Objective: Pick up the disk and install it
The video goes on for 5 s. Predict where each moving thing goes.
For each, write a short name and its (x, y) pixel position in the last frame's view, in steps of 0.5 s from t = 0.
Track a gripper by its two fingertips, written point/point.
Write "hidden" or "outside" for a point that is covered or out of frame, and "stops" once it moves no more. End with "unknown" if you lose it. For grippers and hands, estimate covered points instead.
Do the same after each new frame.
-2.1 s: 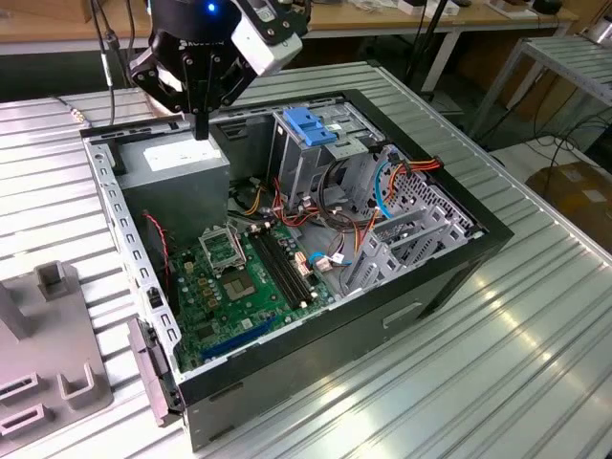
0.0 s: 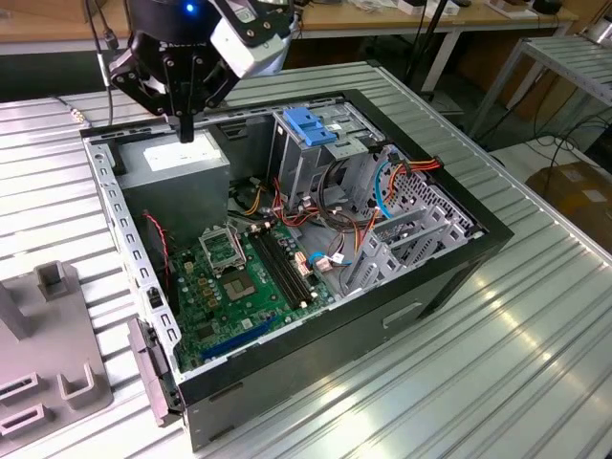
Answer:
gripper: (191, 141)/(191, 141) (186, 142)/(186, 142) (181, 143)/(181, 143) (175, 145)/(175, 145) (172, 145)/(171, 145) (167, 146)/(167, 146) (161, 148)/(161, 148) (155, 149)/(155, 149) (150, 150)/(150, 150) (145, 151)/(145, 151) (141, 152)/(141, 152)

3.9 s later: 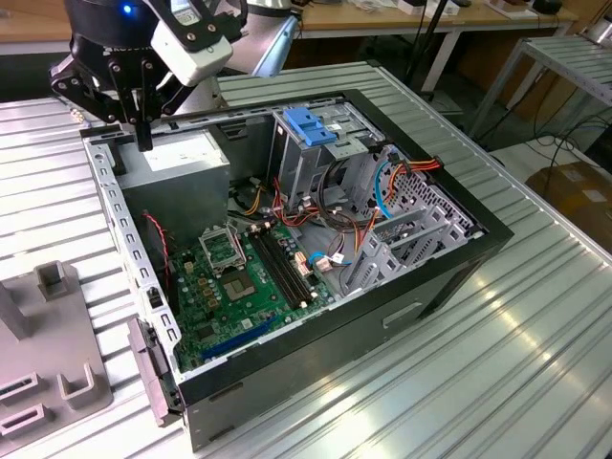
gripper: (151, 150)/(151, 150) (146, 151)/(146, 151) (142, 152)/(142, 152) (137, 153)/(137, 153) (132, 154)/(131, 154) (126, 155)/(126, 155) (119, 157)/(119, 157) (113, 158)/(112, 158) (107, 159)/(107, 159) (102, 160)/(102, 160) (97, 162)/(97, 162)

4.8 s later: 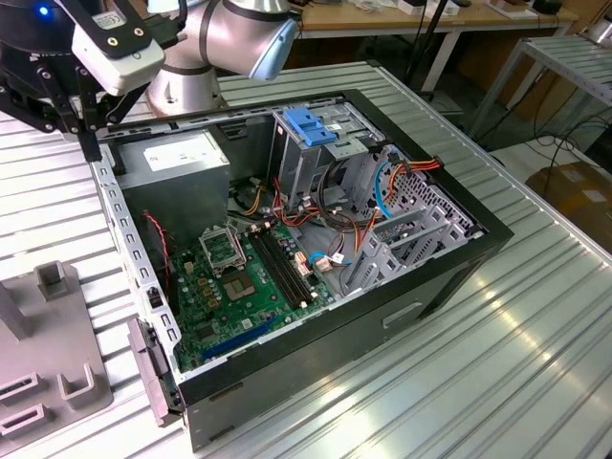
gripper: (99, 161)/(99, 161) (94, 162)/(94, 162) (88, 164)/(88, 164) (83, 165)/(83, 165) (78, 166)/(78, 166) (73, 167)/(73, 167) (69, 168)/(69, 168) (65, 169)/(65, 169) (60, 170)/(60, 170) (52, 172)/(52, 172) (47, 173)/(47, 173)

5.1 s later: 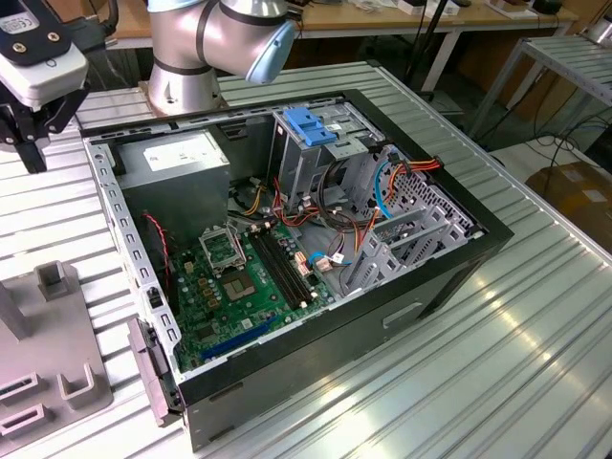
gripper: (46, 173)/(46, 173) (39, 174)/(39, 174) (31, 176)/(31, 176) (23, 178)/(22, 178) (13, 180)/(13, 180) (4, 182)/(3, 183) outside outside outside outside outside

